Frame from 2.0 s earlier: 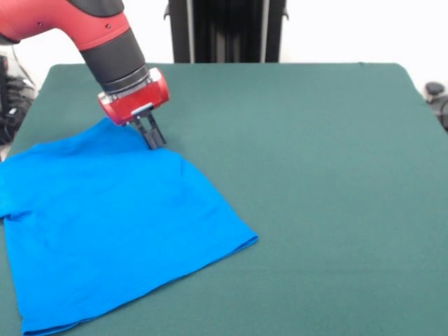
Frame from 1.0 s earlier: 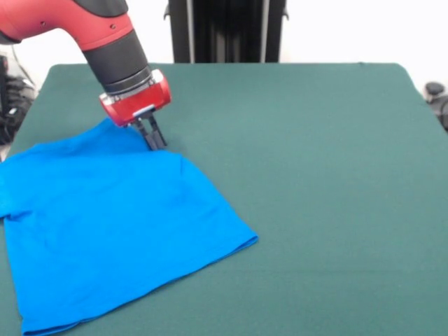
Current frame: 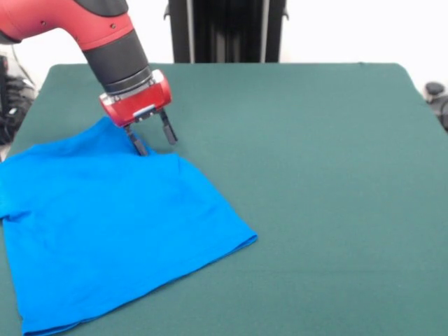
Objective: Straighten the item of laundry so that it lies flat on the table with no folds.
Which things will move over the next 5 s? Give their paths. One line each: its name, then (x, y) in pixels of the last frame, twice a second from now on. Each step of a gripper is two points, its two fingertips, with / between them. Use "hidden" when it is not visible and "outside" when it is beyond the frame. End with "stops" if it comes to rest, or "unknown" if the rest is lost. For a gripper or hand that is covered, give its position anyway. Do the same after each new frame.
gripper: (174, 143)/(152, 154) (167, 141)/(144, 152) (126, 126)/(100, 134) (119, 122)/(92, 130) (123, 123)/(96, 131) (129, 127)/(103, 135) (145, 134)/(118, 142) (153, 139)/(127, 147) (148, 139)/(122, 146) (153, 140)/(127, 148) (158, 135)/(133, 143)

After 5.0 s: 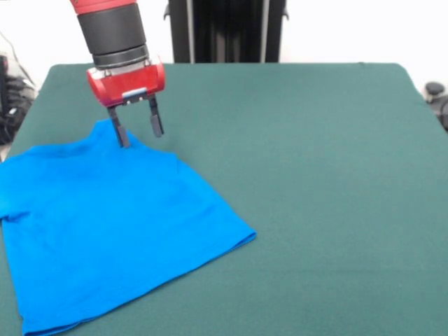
blue T-shirt: (104, 220) (104, 220) (104, 220) (104, 220) (104, 220) (104, 220) (104, 220) (106, 219) (112, 218) (115, 217) (120, 217)
gripper: (159, 135)/(134, 143) (159, 133)/(134, 140) (160, 137)/(137, 144) (165, 142)/(142, 149) (165, 143)/(142, 150) (145, 150)/(145, 150) (145, 150)/(145, 150) (146, 150)/(146, 150) (163, 145)/(163, 145) (166, 137)/(166, 137) (169, 136)/(169, 136)

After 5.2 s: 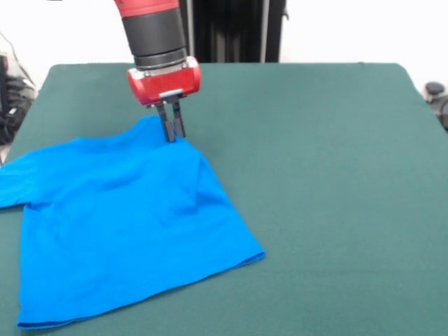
blue T-shirt: (123, 216) (136, 217) (145, 216) (156, 216) (177, 218) (197, 219) (198, 219) (196, 218) (185, 212) (168, 207) (155, 200)
gripper: (179, 138)/(179, 138) (203, 143)/(203, 143) (216, 147)/(216, 147) (227, 146)/(227, 146) (258, 150)/(258, 150) (285, 153)/(285, 153) (286, 154)/(286, 154) (275, 146)/(275, 146) (218, 129)/(218, 129) (176, 127)/(176, 127) (189, 137)/(189, 137)

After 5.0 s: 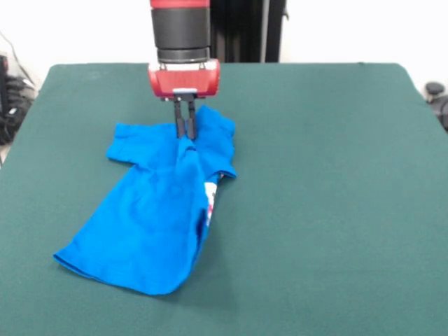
gripper: (191, 138)/(191, 138) (203, 144)/(203, 144) (202, 144)/(202, 144) (206, 145)/(206, 145) (221, 146)/(221, 146) (221, 133)/(221, 133) (224, 130)/(224, 130) (224, 135)/(224, 135) (233, 134)/(206, 137) (233, 134)/(205, 137) (241, 134)/(212, 136)

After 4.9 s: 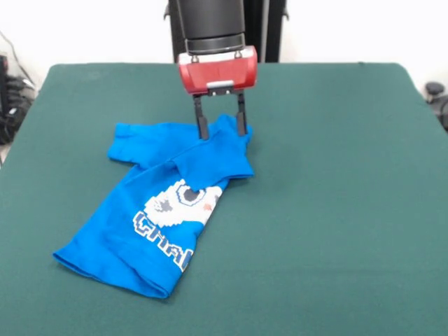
gripper: (240, 133)/(212, 136) (211, 151)/(182, 150) (134, 181)/(104, 175) (94, 185)/(64, 176) (99, 171)/(68, 163) (88, 167)/(56, 158) (88, 168)/(56, 159) (95, 165)/(63, 156) (110, 157)/(77, 149) (124, 148)/(92, 141) (153, 151)/(121, 145)

